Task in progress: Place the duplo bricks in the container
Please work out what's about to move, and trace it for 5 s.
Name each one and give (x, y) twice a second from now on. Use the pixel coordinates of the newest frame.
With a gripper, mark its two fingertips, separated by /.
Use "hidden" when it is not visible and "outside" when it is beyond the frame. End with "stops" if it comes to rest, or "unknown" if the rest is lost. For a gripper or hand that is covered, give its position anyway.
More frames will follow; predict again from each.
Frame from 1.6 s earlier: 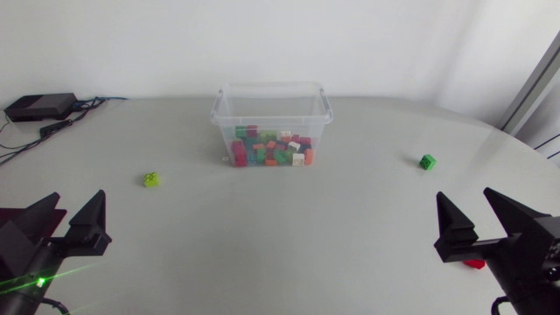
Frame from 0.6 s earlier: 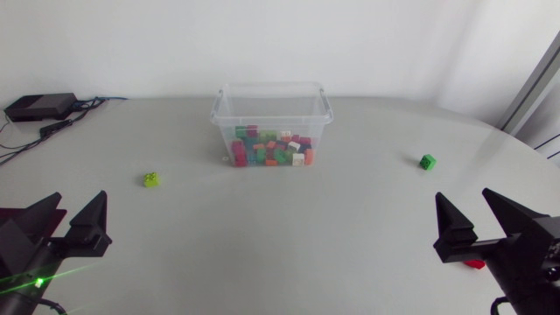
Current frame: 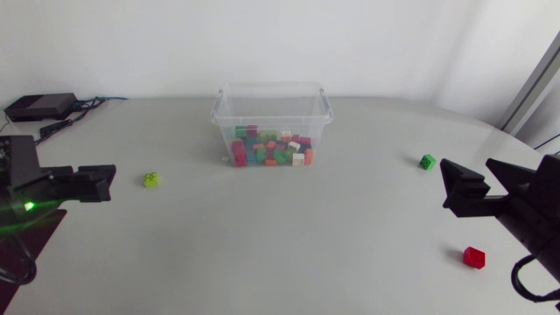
lime green duplo brick: (150, 179) (150, 179) (150, 179) (150, 179) (150, 179) (151, 180) (151, 170) (152, 156) (162, 136) (172, 117) (180, 100)
robot's left gripper: (76, 173)/(121, 173) (103, 177)/(143, 175) (128, 176)/(162, 172) (133, 178)/(164, 172) (141, 185)/(166, 180) (145, 184)/(163, 180) (150, 181)/(162, 178) (151, 156)/(163, 153) (159, 136)/(171, 134) (171, 113)/(183, 111) (178, 102)/(190, 100)
robot's right gripper: (434, 165)/(482, 166) (434, 150)/(480, 155) (435, 144)/(479, 152) (436, 143)/(475, 155) (425, 148)/(464, 159) (415, 153)/(451, 163) (409, 147)/(442, 155) (417, 152)/(448, 155) (416, 153)/(442, 154) (418, 161)/(436, 161) (417, 169)/(432, 168)

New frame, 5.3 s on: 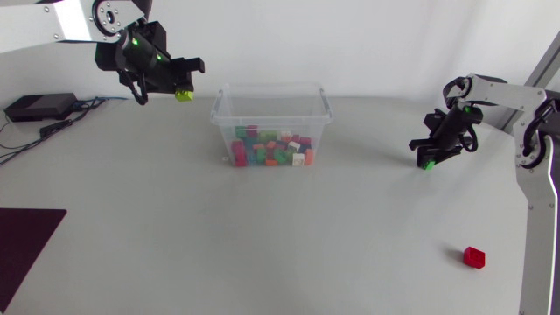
lime green duplo brick: (184, 94) (195, 88) (209, 85) (222, 81) (243, 134) (249, 148) stops
green duplo brick: (427, 163) (427, 163) (426, 151) (425, 138) (386, 105) (341, 84) (309, 100) (281, 125) (259, 144) stops
robot's left gripper: (182, 94)/(194, 93) (193, 89)/(205, 87) (203, 77)/(215, 76) (220, 82)/(232, 80) (229, 96)/(251, 94) (190, 74)/(224, 76) (177, 137)/(205, 153) (166, 193)/(189, 216) (151, 259)/(171, 293) outside outside
robot's right gripper: (416, 169)/(429, 168) (418, 168)/(427, 168) (419, 169)/(425, 168) (414, 143)/(422, 143) (377, 108)/(385, 106) (332, 83)/(340, 81) (301, 90)/(309, 88) (290, 107)/(311, 100) (302, 90)/(334, 82) (326, 93)/(360, 86) (350, 97)/(384, 92)

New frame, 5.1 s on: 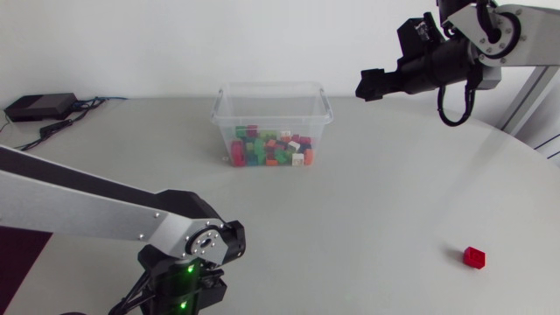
orange duplo brick: hidden hidden hidden (206, 252) (211, 176) (216, 121) (223, 80) (229, 71) (235, 63) (242, 66) (260, 140)
red duplo brick: (474, 257) (474, 257) (474, 257) (474, 257) (474, 257) (474, 257) (474, 257) (474, 258) (473, 258) (467, 249) (444, 176)
robot's left gripper: outside outside (183, 313)/outside (206, 253)/(216, 261) (208, 174)/(218, 178) (206, 114)/(217, 116) (218, 81)/(229, 83) (228, 74)/(238, 76) (232, 67)/(242, 69) (239, 70)/(249, 72) (238, 93)/(263, 100)
robot's right gripper: (353, 98)/(387, 94) (368, 128)/(403, 121) (388, 174)/(420, 162) (429, 196)/(468, 187) (439, 223)/(481, 225) (446, 245)/(489, 257) (451, 252)/(490, 266) (455, 255)/(486, 268) (460, 257)/(477, 263) (455, 250)/(470, 255) (433, 181)/(448, 183)

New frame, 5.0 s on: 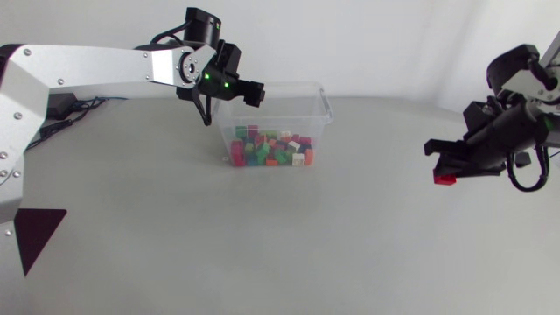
red duplo brick: (444, 176) (403, 109) (359, 93) (314, 77) (294, 91) (287, 131) (285, 139) stops
robot's left gripper: (238, 93)/(263, 100) (209, 77)/(241, 88) (179, 84)/(213, 96) (145, 96)/(183, 109) (121, 123)/(161, 139) (103, 144)/(146, 164) (81, 157)/(130, 178) (67, 167)/(119, 188) (66, 173)/(119, 194) (56, 173)/(111, 190) (65, 185)/(116, 194)
robot's right gripper: (433, 181)/(448, 183) (392, 112)/(406, 112) (340, 74)/(353, 74) (303, 74)/(316, 73) (283, 83)/(295, 80) (278, 86)/(310, 76) (317, 62)/(360, 49) (380, 59)/(436, 45) (441, 75)/(508, 63) (474, 110)/(545, 102) (459, 161)/(519, 157)

